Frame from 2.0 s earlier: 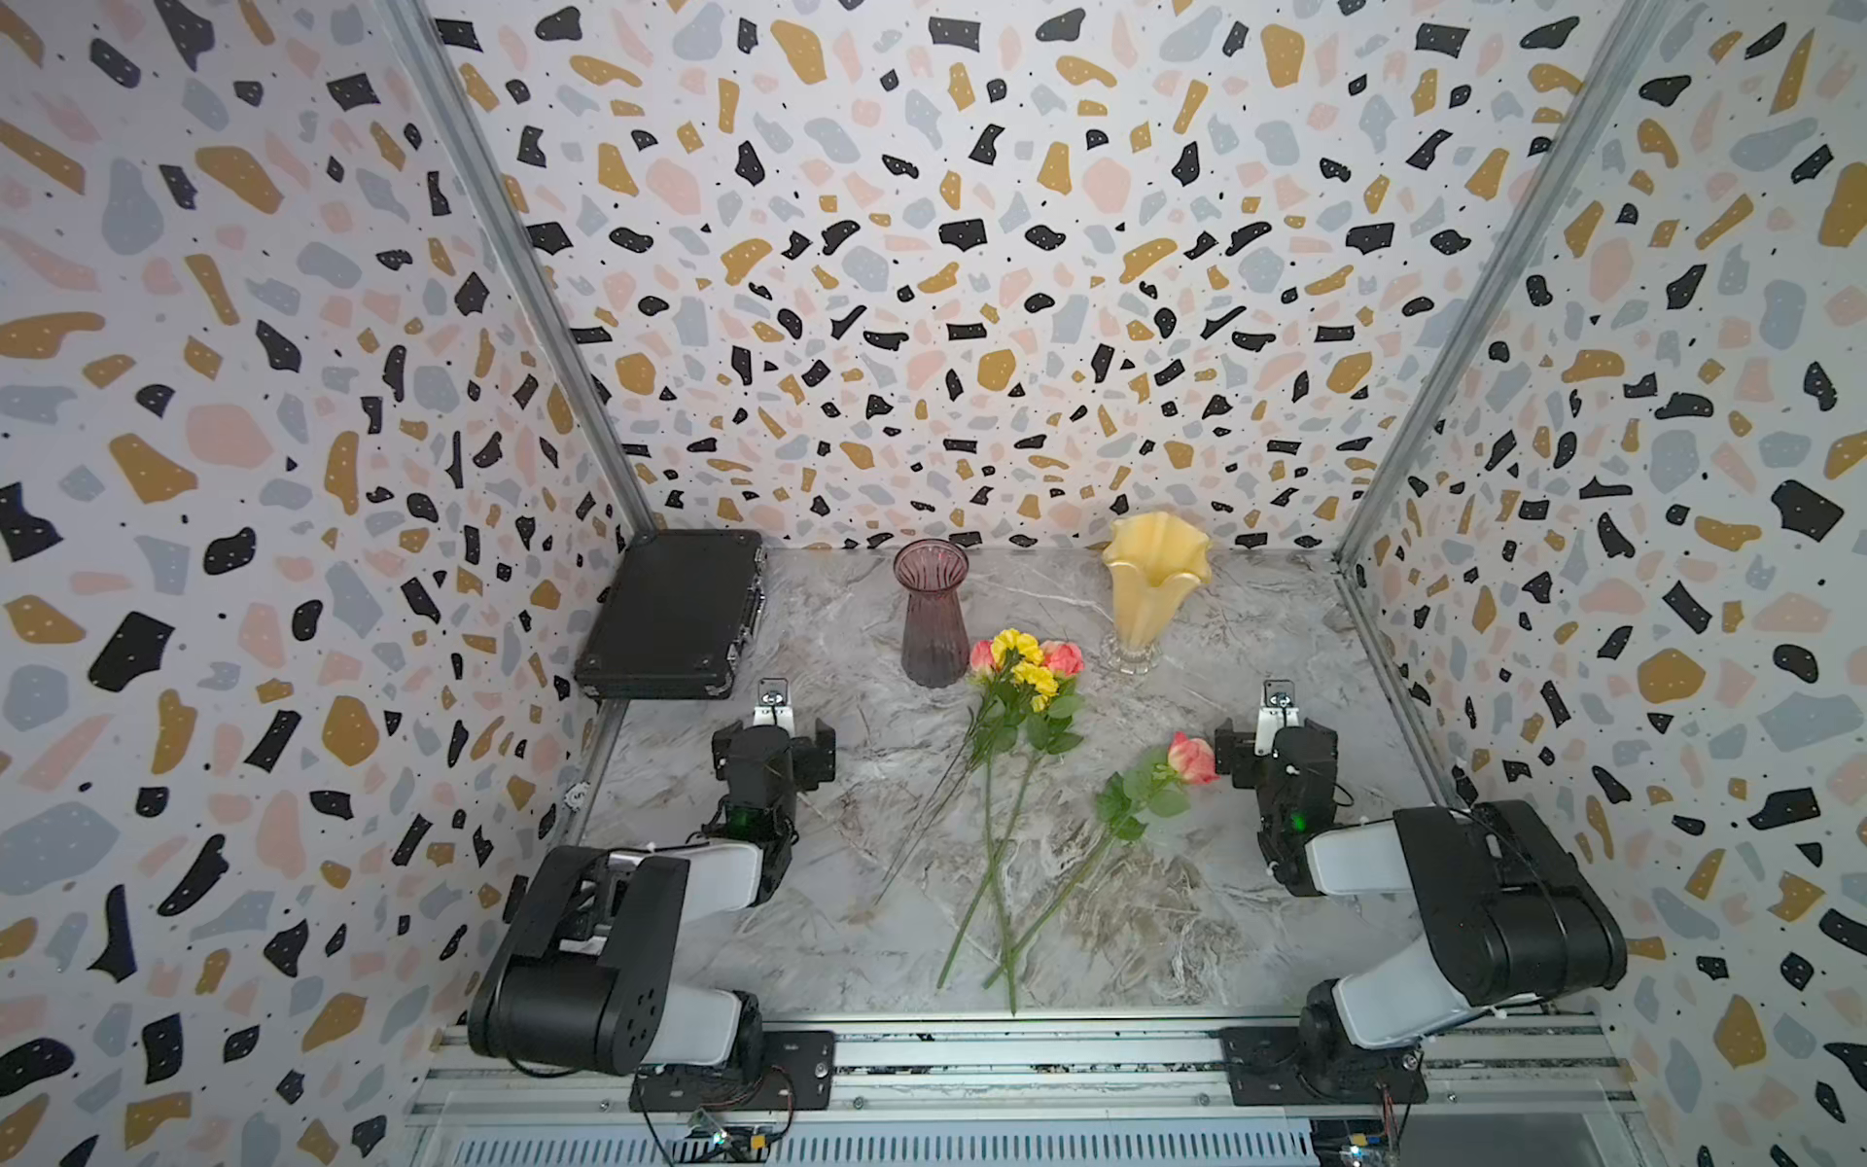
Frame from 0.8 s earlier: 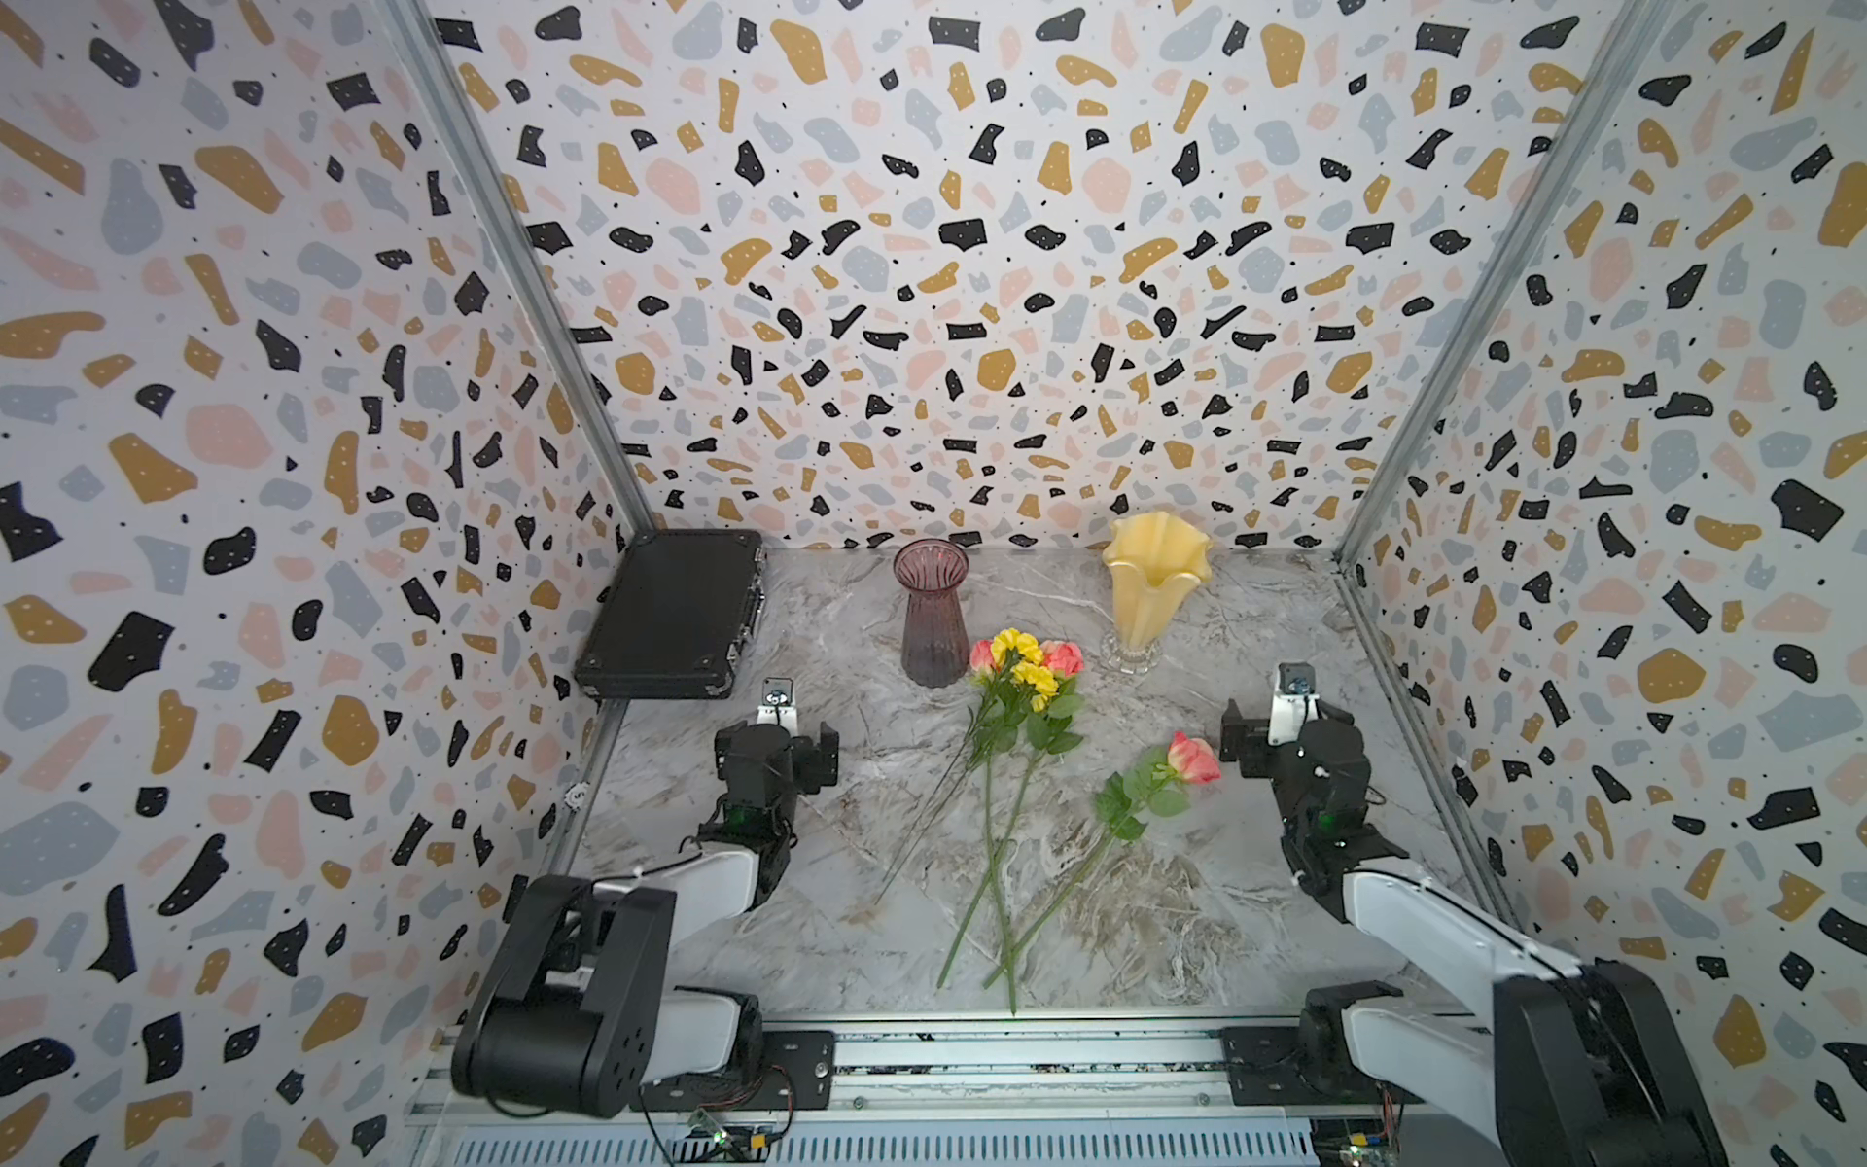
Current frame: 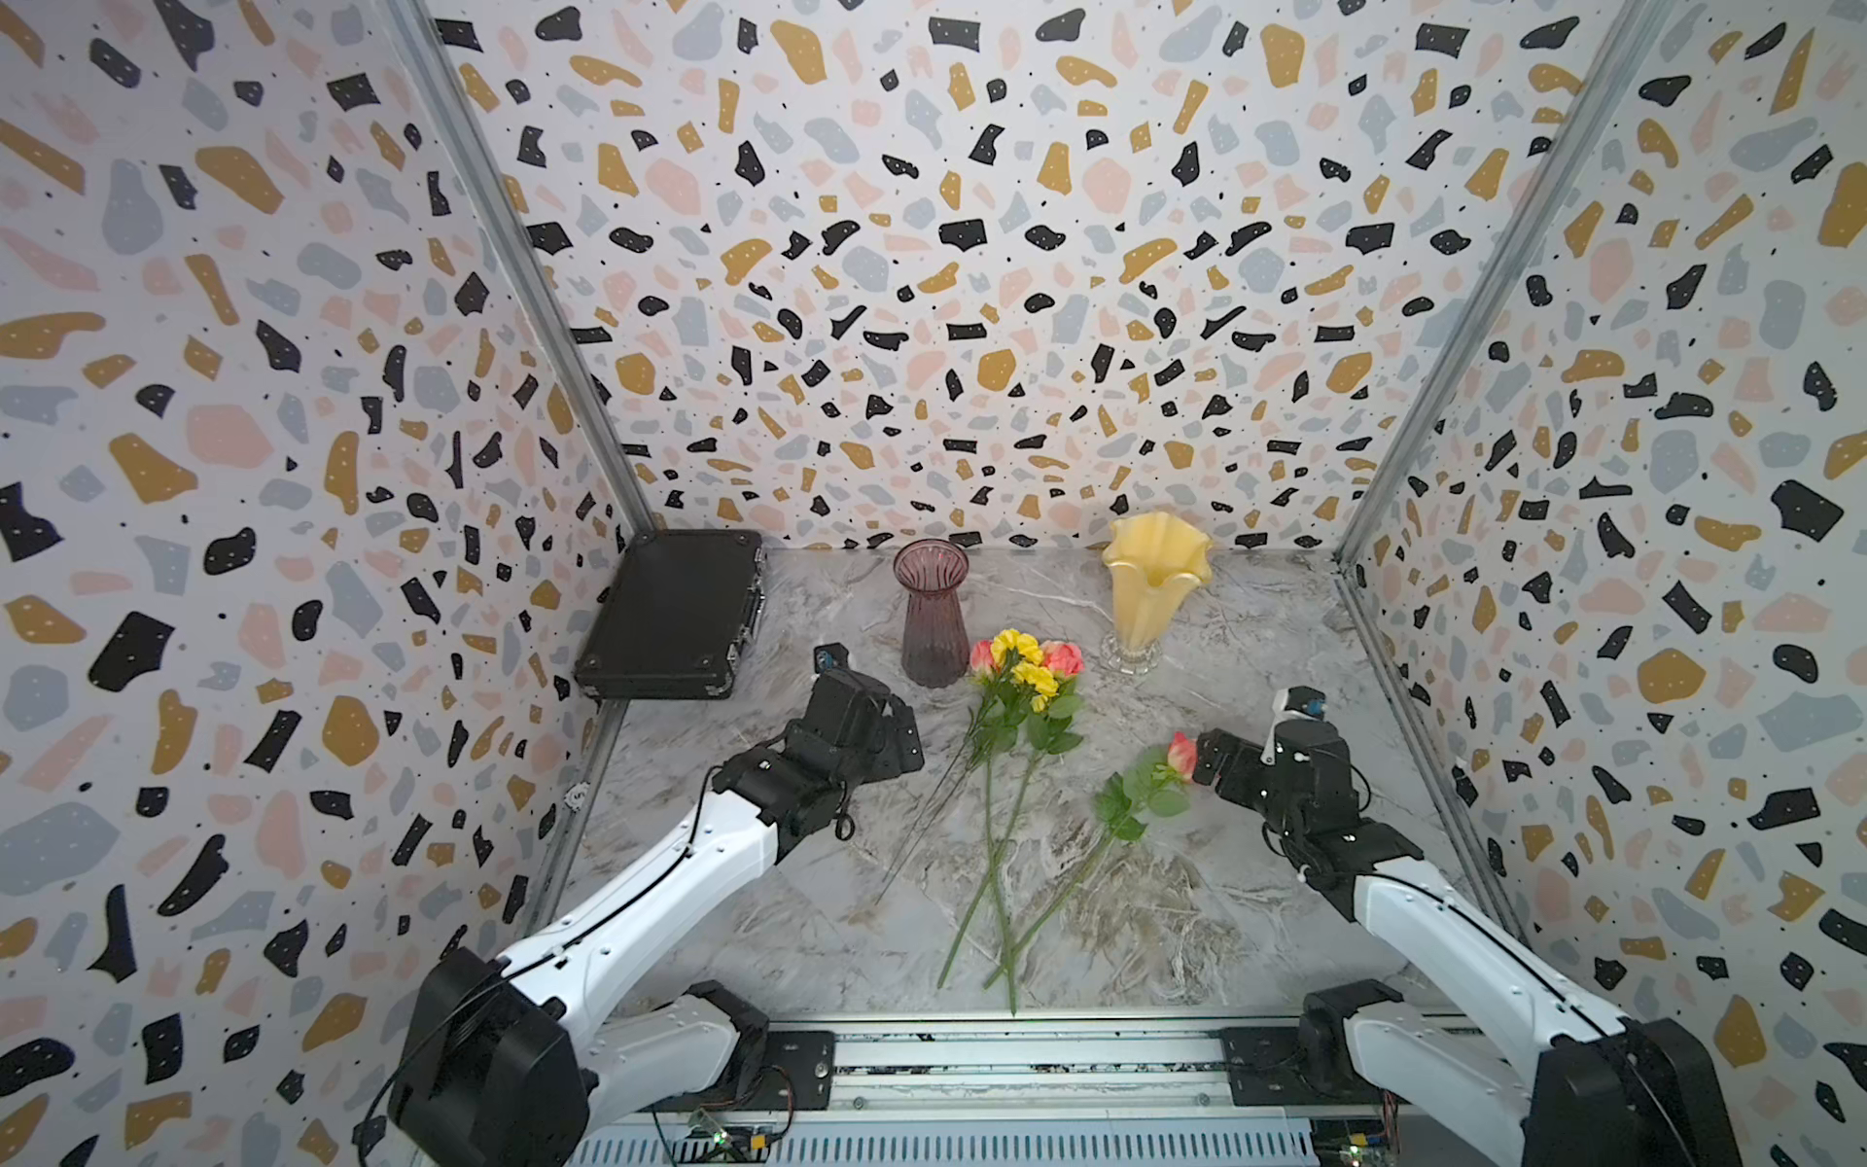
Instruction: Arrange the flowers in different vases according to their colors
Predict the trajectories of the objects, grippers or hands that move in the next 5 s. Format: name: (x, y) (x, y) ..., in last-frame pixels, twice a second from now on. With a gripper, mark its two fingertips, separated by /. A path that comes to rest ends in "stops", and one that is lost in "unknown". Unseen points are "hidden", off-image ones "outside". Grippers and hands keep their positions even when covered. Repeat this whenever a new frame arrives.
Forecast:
yellow carnation: (971, 770) (971, 770) (971, 770) (971, 770) (971, 770) (971, 770) (971, 767) (974, 764) (998, 729) (1073, 690) (1143, 630)
robot's left gripper: (836, 739)/(910, 724) (804, 790)/(871, 751) (819, 778)/(873, 728) (777, 804)/(823, 746) (759, 812)/(800, 751) (767, 802)/(807, 743) (776, 799)/(815, 741) (774, 801)/(814, 742) (800, 775)/(848, 727) (890, 729)/(950, 720) (898, 713)/(964, 722)
robot's right gripper: (1200, 739)/(1266, 765) (1226, 742)/(1305, 769) (1151, 740)/(1215, 750) (1054, 779)/(1088, 784) (1001, 783)/(1026, 792) (959, 787)/(982, 797) (945, 787)/(966, 797) (953, 789)/(956, 790) (977, 775)/(979, 775) (1077, 749)/(1079, 748) (1165, 710)/(1168, 709)

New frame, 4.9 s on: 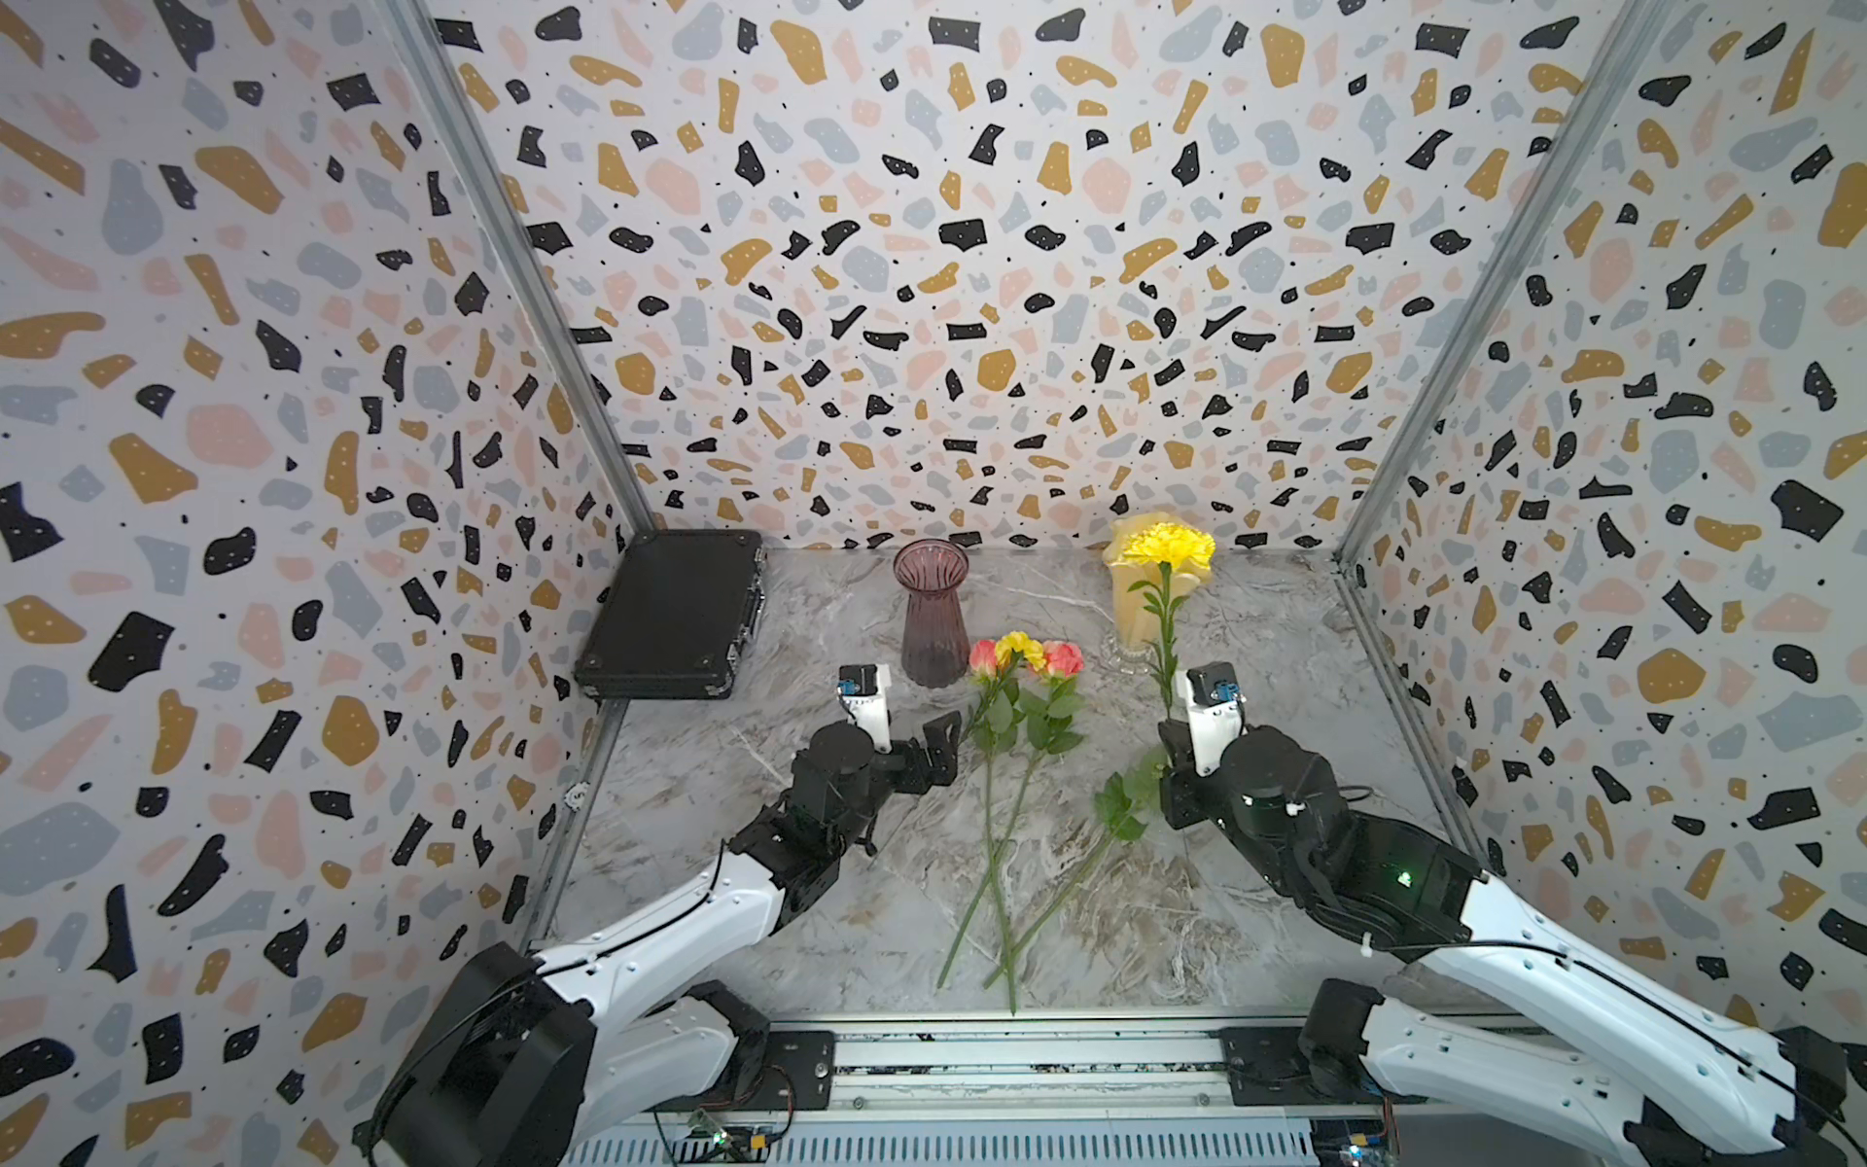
yellow carnation: (1167, 659) (1048, 513) (957, 417) (920, 426) (909, 517) (914, 537) stops
yellow carnation: (966, 724) (966, 724) (966, 724) (966, 724) (966, 724) (966, 724) (966, 724) (966, 724) (973, 719) (995, 666) (1024, 698)
robot's left gripper: (895, 712)/(960, 717) (878, 714)/(948, 725) (837, 732)/(910, 729) (836, 733)/(909, 727) (821, 737)/(894, 725) (774, 776)/(839, 735) (723, 821)/(772, 754) (717, 828)/(766, 761) (711, 821)/(758, 753) (822, 756)/(889, 732) (926, 742)/(983, 750)
robot's right gripper: (1160, 727)/(1163, 727) (1076, 594)/(1079, 593) (932, 471)/(934, 470) (908, 470)/(910, 469) (890, 544)/(921, 534) (962, 613)/(998, 605) (918, 782)/(946, 785) (915, 780)/(942, 789) (925, 758)/(927, 759) (956, 714)/(957, 714) (1030, 770)/(1032, 769)

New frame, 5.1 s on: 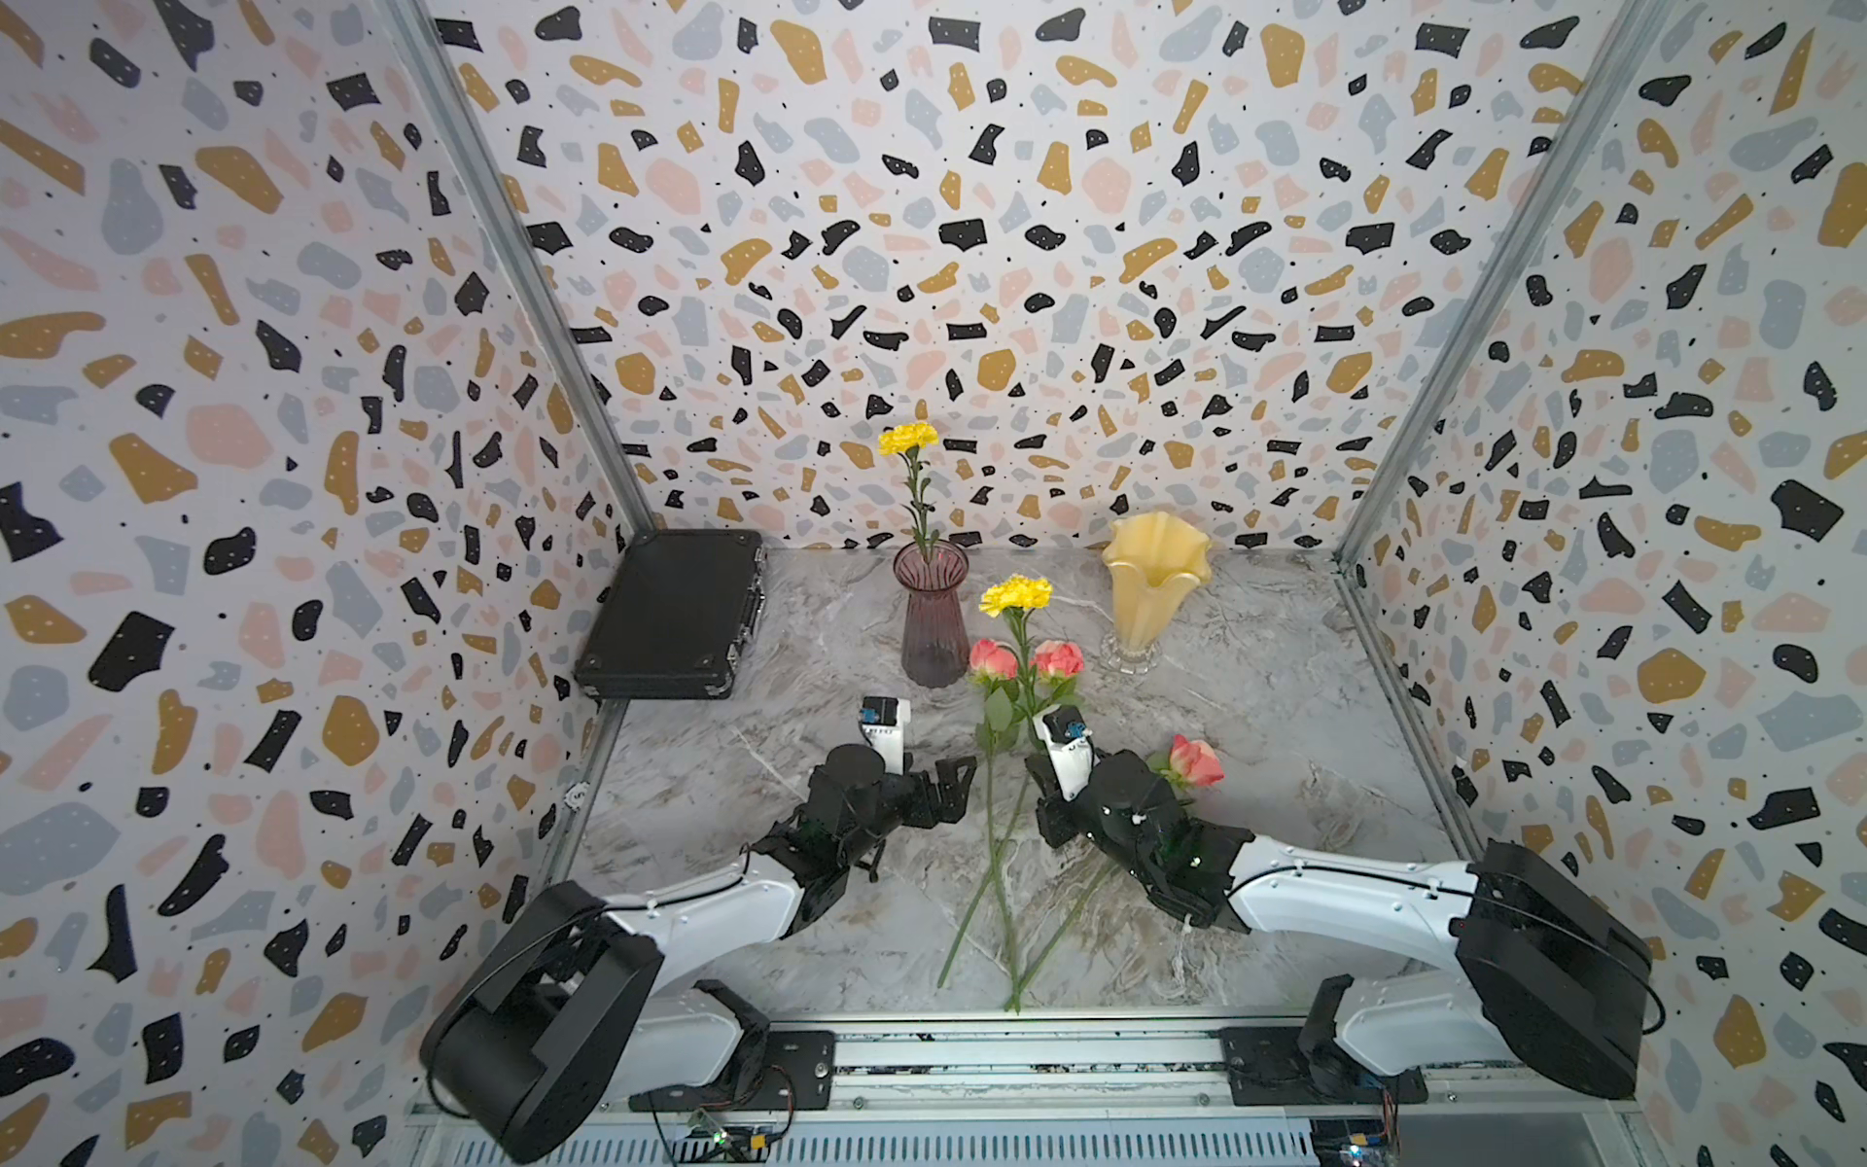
yellow carnation: (1030, 709) (1027, 704) (1024, 703) (983, 587) (948, 507) (922, 458) (901, 543) stops
robot's left gripper: (916, 753)/(974, 761) (904, 732)/(965, 739) (858, 745)/(924, 735) (844, 746)/(911, 733) (856, 756)/(922, 745) (861, 744)/(925, 729) (863, 747)/(927, 732) (900, 739)/(962, 730) (908, 755)/(968, 742) (873, 747)/(934, 728) (835, 757)/(898, 732)
robot's right gripper: (1029, 761)/(1031, 759) (1030, 747)/(1032, 746) (1027, 751)/(1028, 750) (983, 559)/(985, 558) (933, 459)/(935, 458) (920, 504)/(923, 503) (939, 527)/(971, 518) (1035, 647)/(1069, 639) (991, 771)/(1017, 759) (973, 802)/(999, 790) (980, 800)/(1002, 793)

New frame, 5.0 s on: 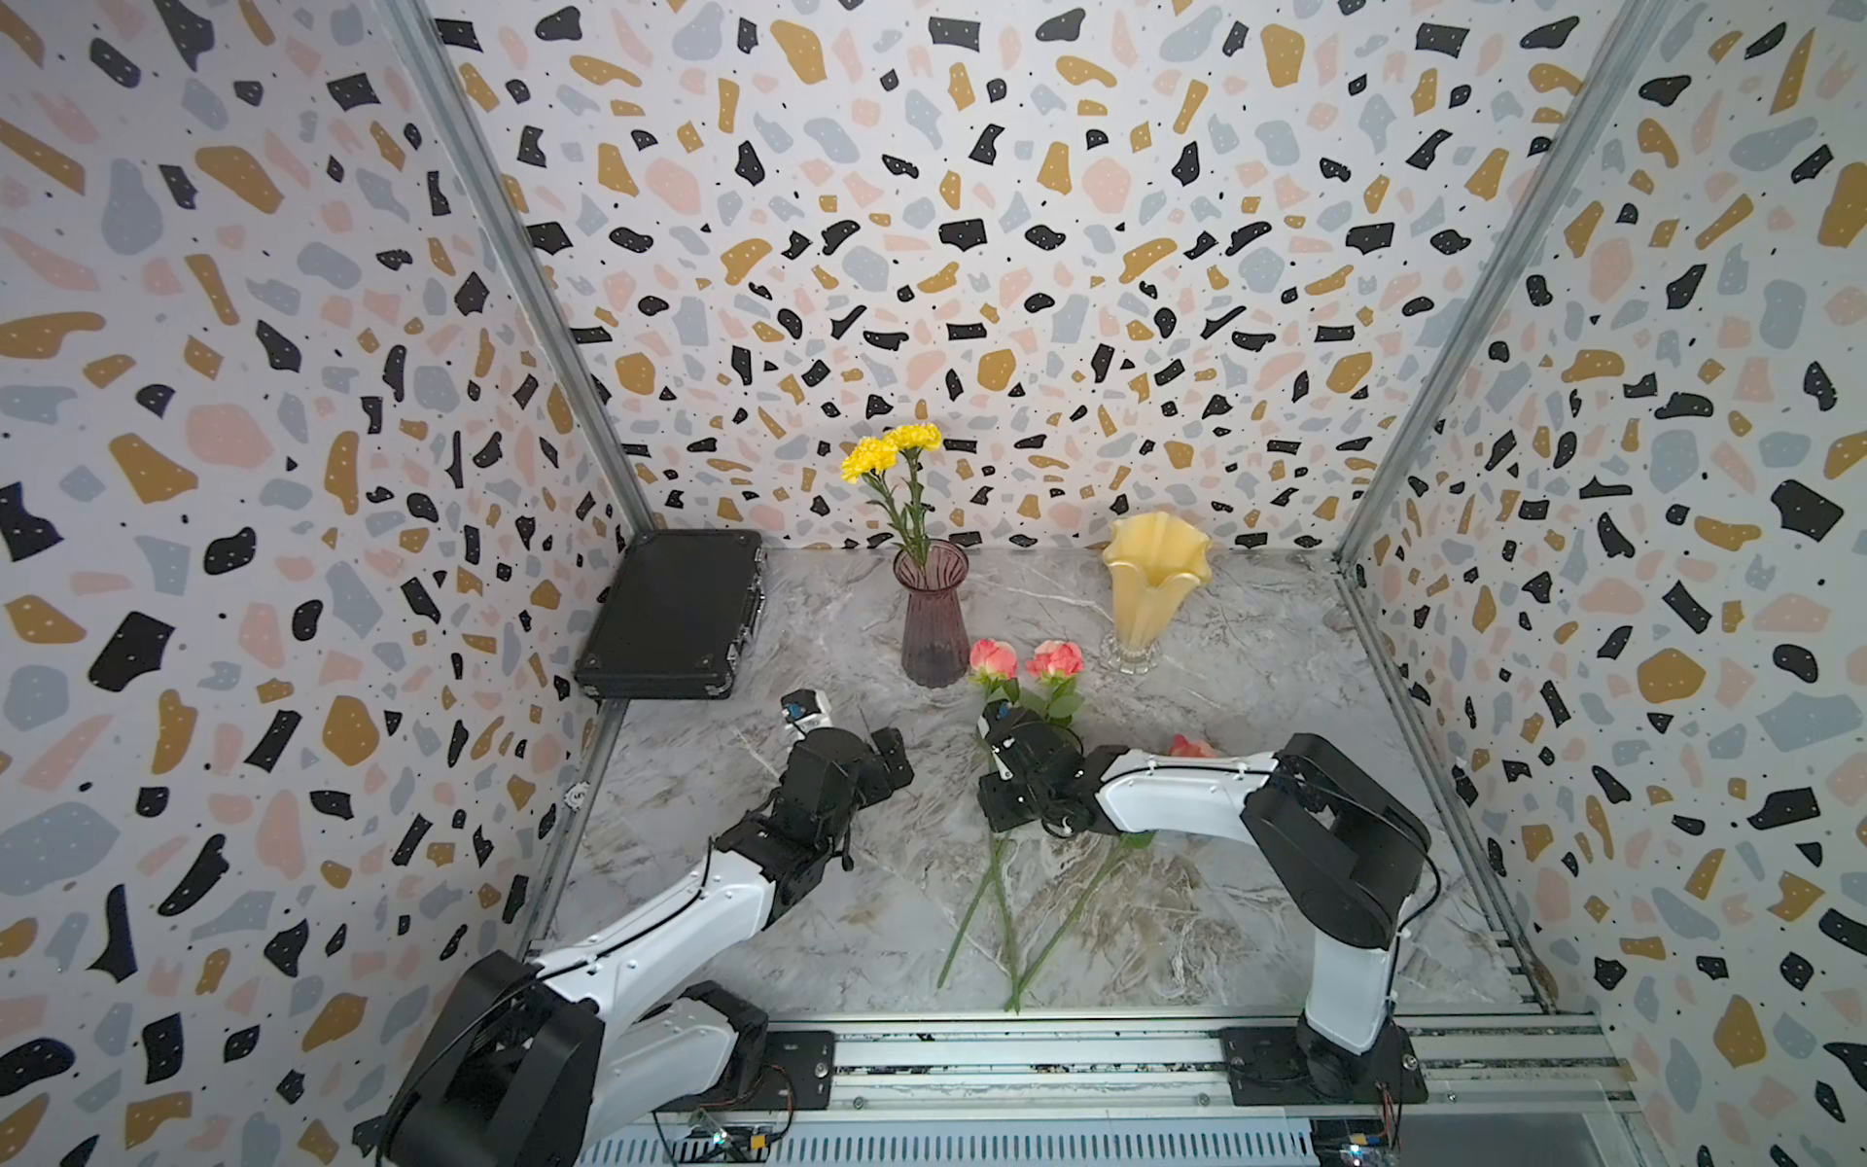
pink rose: (995, 808) (1012, 799) (1054, 774) (1096, 749) (1138, 724) (1159, 618) (1190, 485) (1221, 317) (1172, 408) (1123, 448) (1097, 468)
robot's left gripper: (835, 757)/(898, 732) (823, 747)/(888, 723) (830, 746)/(897, 727) (917, 742)/(975, 741) (1004, 749)/(1046, 755) (1013, 714)/(1053, 737) (940, 724)/(999, 735) (936, 730)/(996, 737) (940, 737)/(999, 741) (900, 731)/(964, 723) (904, 742)/(967, 730)
robot's right gripper: (980, 800)/(1002, 793) (987, 793)/(994, 791) (1014, 791)/(1017, 790) (1058, 750)/(1061, 749) (1127, 726)/(1130, 726) (1123, 715)/(1126, 714) (1178, 503)/(1183, 503) (1200, 341)/(1205, 341) (1155, 434)/(1159, 434) (1141, 444)/(1173, 445) (1094, 638)/(1126, 633)

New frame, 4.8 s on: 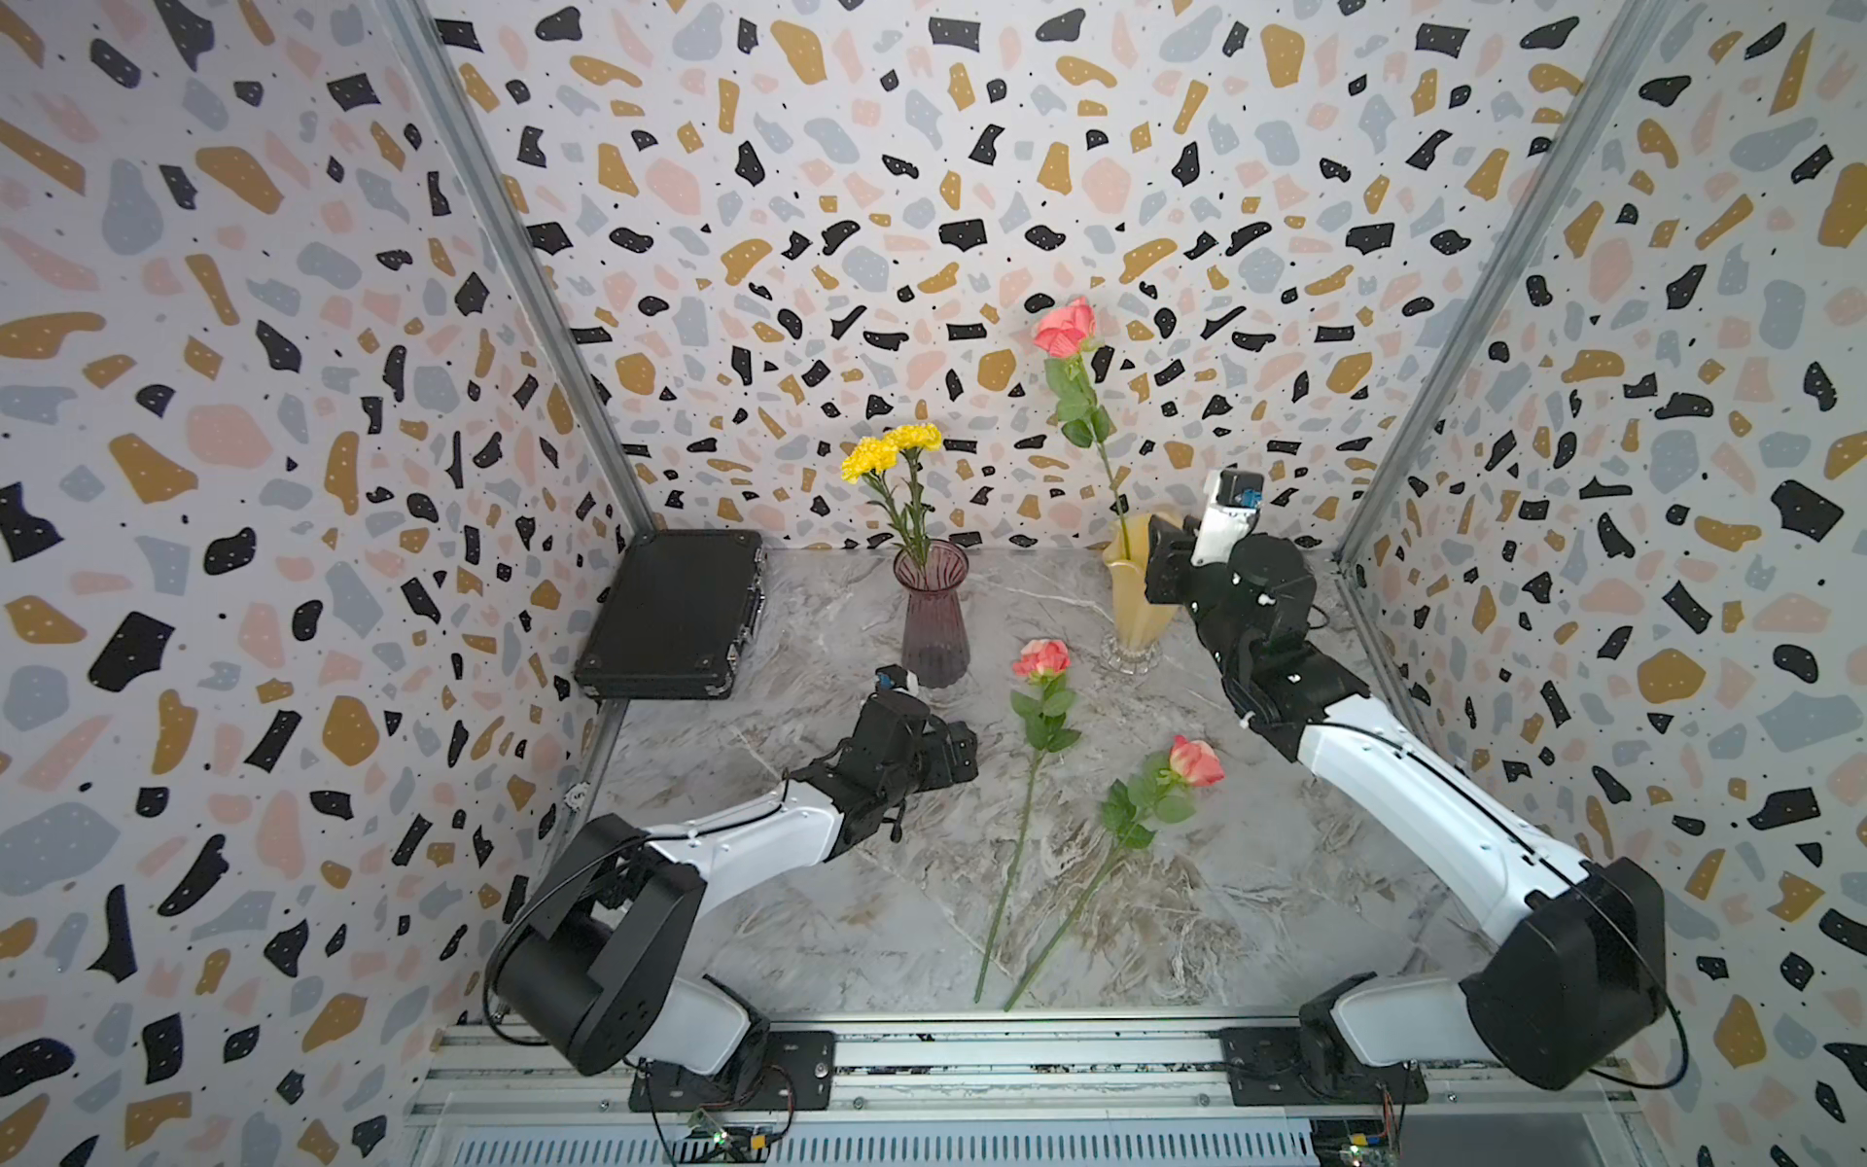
pink rose: (1027, 799) (1027, 799) (1027, 799) (1027, 799) (1027, 799) (1027, 799) (1030, 803) (1044, 802) (1075, 759) (1100, 691) (1172, 574)
robot's left gripper: (910, 747)/(973, 736) (900, 738)/(962, 728) (883, 747)/(944, 732) (848, 746)/(911, 724) (858, 750)/(922, 731) (851, 752)/(915, 728) (837, 764)/(897, 731) (845, 763)/(904, 730) (914, 753)/(973, 739) (988, 758)/(1039, 759) (980, 748)/(1036, 751)
robot's right gripper: (1146, 522)/(1179, 523) (1044, 742)/(1072, 733) (1040, 762)/(1072, 760) (1040, 770)/(1073, 772) (1027, 781)/(1060, 783) (1005, 792)/(1036, 789) (1017, 790)/(1038, 788) (1039, 789)/(1042, 788) (1068, 757)/(1071, 756) (1096, 705)/(1100, 705) (1155, 573)/(1159, 573)

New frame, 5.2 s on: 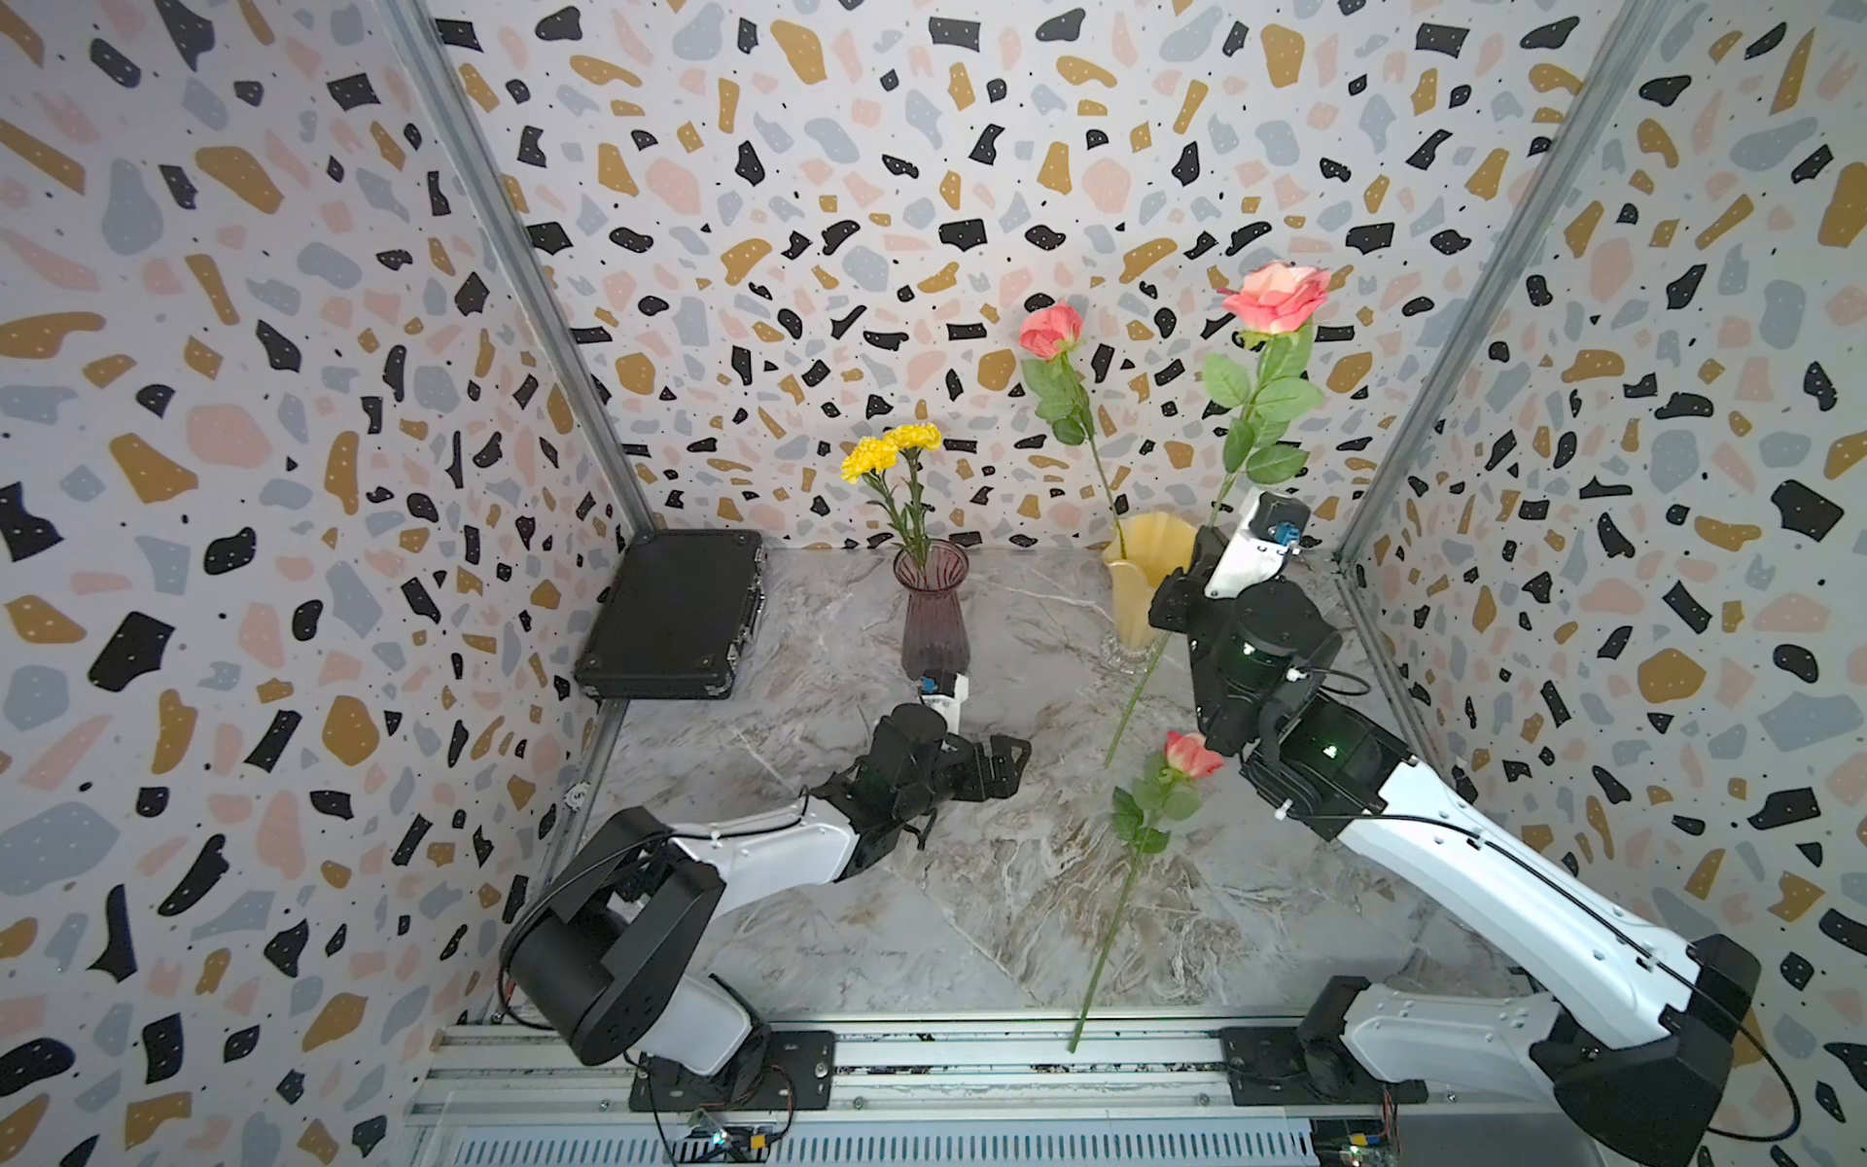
pink rose: (1217, 513) (1260, 373) (1251, 347) (1184, 467) stops
pink rose: (1138, 869) (1138, 869) (1138, 869) (1138, 869) (1138, 869) (1138, 869) (1121, 853) (1064, 784) stops
robot's left gripper: (971, 743)/(1028, 747) (933, 738)/(996, 738) (917, 741)/(982, 739) (925, 741)/(989, 738) (929, 743)/(993, 741) (934, 749)/(997, 746) (939, 743)/(1001, 741) (947, 746)/(1008, 743) (890, 735)/(957, 724) (844, 752)/(910, 726) (876, 748)/(940, 730)
robot's right gripper: (1204, 530)/(1208, 531) (1247, 390)/(1251, 392) (1248, 363)/(1251, 364) (1181, 470)/(1204, 474) (1184, 617)/(1226, 624) (1141, 887)/(1179, 894) (1106, 877)/(1129, 883) (1048, 781)/(1049, 782) (1054, 780)/(1057, 780) stops

